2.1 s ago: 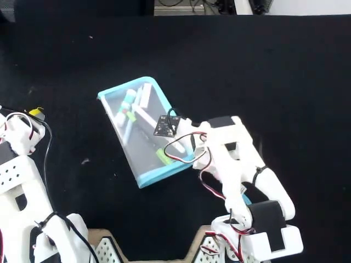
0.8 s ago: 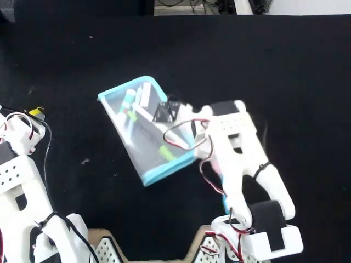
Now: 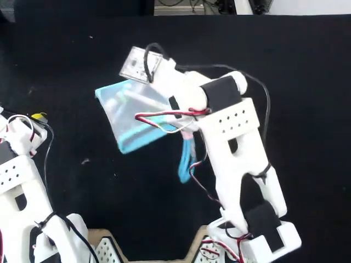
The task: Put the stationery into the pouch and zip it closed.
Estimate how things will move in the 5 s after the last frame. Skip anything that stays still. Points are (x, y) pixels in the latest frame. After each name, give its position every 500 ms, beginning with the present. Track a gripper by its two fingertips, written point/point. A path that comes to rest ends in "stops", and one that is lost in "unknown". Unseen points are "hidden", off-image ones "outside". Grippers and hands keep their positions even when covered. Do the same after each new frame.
clear pouch with blue zipper: (141, 112) (137, 98) (149, 108) (143, 121) (132, 128) (126, 131) stops
left gripper: (13, 115)/(47, 113) (13, 115)/(47, 113) (52, 115)/(87, 117) (80, 118)/(114, 123) (81, 123)/(114, 127) (83, 127)/(116, 133) (88, 132)/(121, 141) (92, 136)/(126, 149) (103, 137)/(138, 152) (111, 131)/(146, 144) (108, 128)/(137, 136)
right gripper: (182, 118)/(186, 114) (169, 94)/(173, 90) (153, 102)/(156, 98) (134, 114)/(137, 109) (124, 116)/(127, 111) (118, 115)/(121, 110) (118, 113)/(121, 108) (119, 110)/(122, 105) (119, 108)/(122, 104) (119, 109)/(121, 104) (122, 112)/(125, 107)

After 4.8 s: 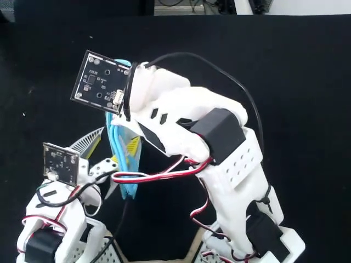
clear pouch with blue zipper: (124, 130) (126, 127) (128, 123) (132, 122) (133, 121) (134, 119) (134, 119) (123, 116) (100, 109) (84, 101) (84, 83)
left gripper: (104, 127)/(140, 136) (112, 129)/(133, 136) (119, 132)/(127, 137) (121, 132)/(129, 137) (121, 132)/(129, 137) (122, 131)/(130, 137) (121, 132)/(129, 137) (112, 130)/(120, 134) (92, 124)/(100, 127) (79, 111)/(87, 112) (84, 84)/(90, 84)
right gripper: (118, 109)/(121, 104) (129, 116)/(131, 111) (141, 114)/(144, 109) (159, 82)/(163, 78) (163, 75)/(167, 71) (167, 69)/(171, 65) (169, 72)/(178, 65) (179, 92)/(195, 83) (208, 114)/(223, 108) (223, 135)/(237, 132) (218, 150)/(233, 147)

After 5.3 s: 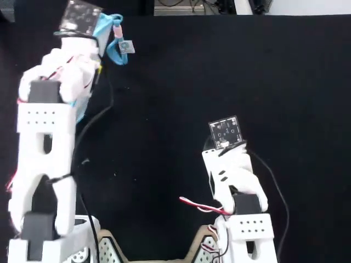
clear pouch with blue zipper: (87, 67) (124, 86) (141, 98) (148, 111) (151, 126) (155, 142) stops
left gripper: (92, 64)/(98, 65) (146, 83)/(153, 85) (162, 92)/(171, 96) (144, 108)/(154, 112) (109, 130)/(120, 133) (73, 152)/(86, 153) (79, 165)/(90, 167) (81, 169)/(91, 171) stops
right gripper: (219, 153)/(234, 150) (220, 155)/(235, 152) (220, 155)/(235, 152) (219, 156)/(234, 153) (218, 158)/(233, 155) (217, 160)/(231, 157) (224, 164)/(233, 162) (241, 163)/(248, 163) (243, 164)/(249, 164) (240, 166)/(246, 166) (237, 168)/(243, 168)

